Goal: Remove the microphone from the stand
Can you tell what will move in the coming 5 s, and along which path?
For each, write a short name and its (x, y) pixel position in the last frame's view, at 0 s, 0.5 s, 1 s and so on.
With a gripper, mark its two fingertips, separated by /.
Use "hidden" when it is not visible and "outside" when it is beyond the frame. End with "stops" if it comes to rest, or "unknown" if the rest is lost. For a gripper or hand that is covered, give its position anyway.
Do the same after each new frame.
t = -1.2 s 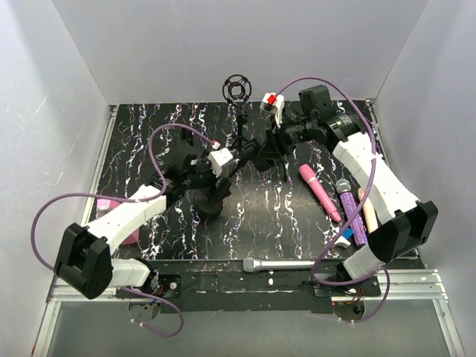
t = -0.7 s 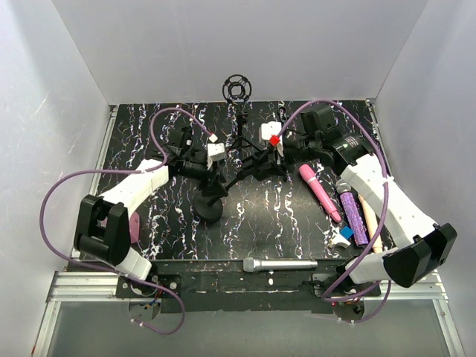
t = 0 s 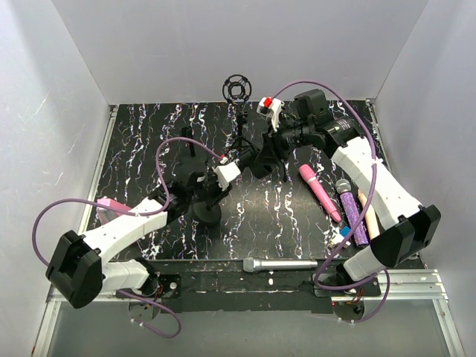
black round-base microphone stand: (224, 190) (225, 188) (230, 186) (237, 180) (247, 170) (251, 165) stops
robot's left gripper: (224, 186)/(227, 191) (219, 173)/(228, 188) (230, 190)/(231, 196) (238, 174)/(243, 178) (217, 163)/(237, 174) (197, 160)/(219, 169) (196, 162)/(217, 171) (197, 162)/(217, 172) (197, 162)/(218, 172) (198, 158)/(219, 169) (196, 156)/(217, 166)
robot's right gripper: (254, 162)/(256, 157) (258, 165)/(260, 158) (259, 165)/(260, 158) (257, 146)/(261, 141) (252, 135)/(257, 130) (248, 127)/(252, 122) (249, 130)/(253, 125) (250, 136)/(254, 131) (252, 145)/(256, 141) (275, 187)/(281, 164) (285, 266)/(280, 247)

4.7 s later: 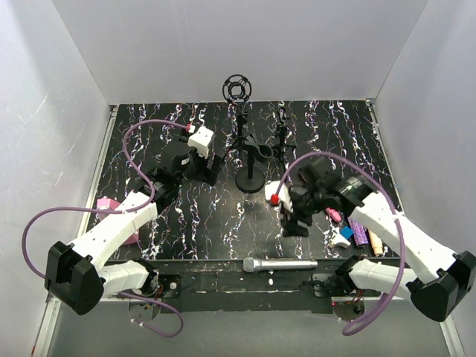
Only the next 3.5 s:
silver microphone: (279, 265) (279, 265) (278, 264) (286, 253) (308, 230) (313, 223) stops
robot's left gripper: (198, 156)/(220, 167) (193, 155)/(215, 165) (186, 159)/(209, 167) (185, 162)/(208, 170) (190, 156)/(211, 165) (195, 156)/(216, 166) (196, 156)/(217, 167) (181, 141)/(208, 151)
robot's right gripper: (282, 236)/(280, 216) (281, 270)/(277, 253) (273, 273)/(269, 260) (274, 243)/(274, 236) (303, 221)/(308, 216) (304, 223)/(312, 215) (304, 217)/(318, 205) (321, 153)/(347, 148)

